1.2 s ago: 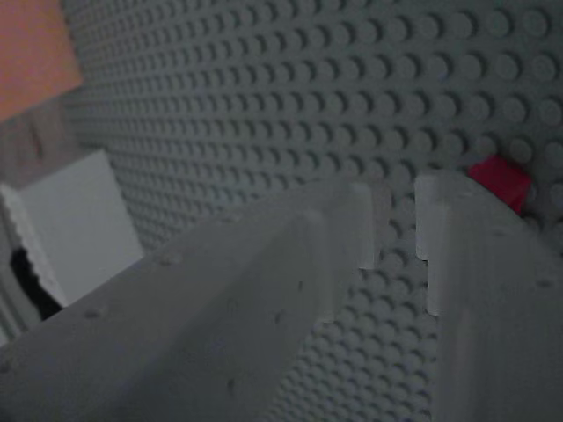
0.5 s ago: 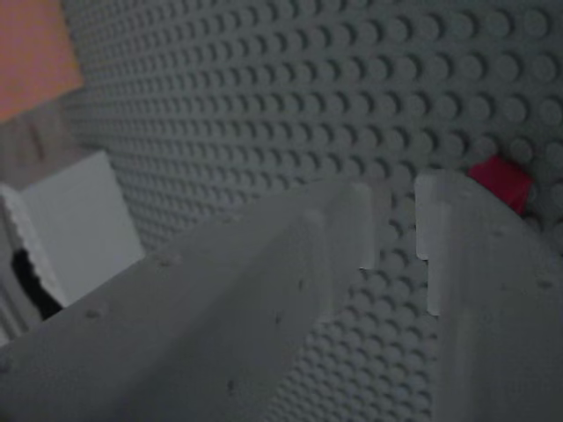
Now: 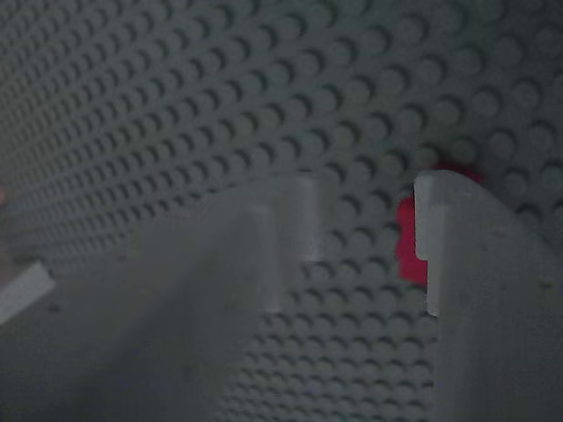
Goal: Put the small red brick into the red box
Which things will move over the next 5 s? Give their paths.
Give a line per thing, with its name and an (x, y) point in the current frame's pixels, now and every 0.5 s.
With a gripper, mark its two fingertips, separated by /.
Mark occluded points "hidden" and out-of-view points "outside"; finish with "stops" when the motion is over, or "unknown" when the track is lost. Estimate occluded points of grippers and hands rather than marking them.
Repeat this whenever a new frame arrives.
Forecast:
small red brick: (439, 223) (417, 213) (396, 202) (374, 192) (374, 192) hidden hidden hidden hidden hidden hidden
robot gripper: (324, 179)/(421, 178) (321, 179)/(421, 178) (319, 179)/(422, 178) (317, 179)/(422, 178) (317, 179)/(422, 178) (303, 179)/(422, 178) (285, 178)/(421, 178) (285, 179)/(421, 178) (355, 184)/(421, 178) (384, 186)/(421, 178) (384, 186)/(421, 178)

